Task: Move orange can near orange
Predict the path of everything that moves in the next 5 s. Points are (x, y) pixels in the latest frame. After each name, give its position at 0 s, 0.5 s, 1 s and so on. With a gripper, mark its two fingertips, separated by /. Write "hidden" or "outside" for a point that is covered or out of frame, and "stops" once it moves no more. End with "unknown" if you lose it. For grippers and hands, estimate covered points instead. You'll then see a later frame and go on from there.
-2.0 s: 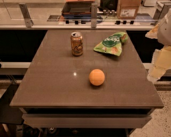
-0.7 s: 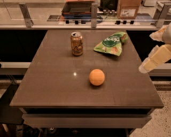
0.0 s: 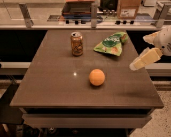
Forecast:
robot gripper: (131, 67)/(144, 38) (128, 64)/(142, 37) (127, 61)/(142, 36) (123, 59)/(138, 34) (114, 56)/(130, 32) (106, 53)/(121, 31) (98, 52)/(111, 32) (91, 49)/(104, 30) (85, 48)/(98, 29) (80, 48)/(93, 29) (77, 48)/(90, 30)

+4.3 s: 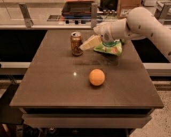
orange soda can: (77, 44) (77, 44) (77, 44) (77, 44) (77, 44) (77, 44) (75, 45) (78, 45) (85, 45) (94, 46) (104, 48)
robot gripper: (81, 48)/(94, 29) (78, 48)/(91, 29) (75, 48)/(88, 30) (73, 49)/(85, 31) (70, 49)/(82, 31) (68, 50)/(79, 32) (68, 47)/(75, 35) (72, 46)/(79, 34) (79, 46)/(86, 34) (88, 47)/(95, 34) (98, 50)/(105, 35)

